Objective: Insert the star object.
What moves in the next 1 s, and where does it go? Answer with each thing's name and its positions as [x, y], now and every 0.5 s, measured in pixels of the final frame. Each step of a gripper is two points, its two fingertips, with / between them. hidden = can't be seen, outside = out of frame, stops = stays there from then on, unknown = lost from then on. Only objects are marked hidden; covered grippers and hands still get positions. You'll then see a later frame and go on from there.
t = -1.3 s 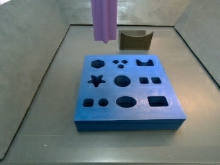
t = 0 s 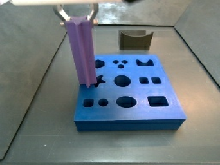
purple star peg: [83, 54] [89, 53] [95, 60]
robot gripper: [69, 24]/[89, 23] [76, 23]/[95, 22] [84, 31]/[102, 30]

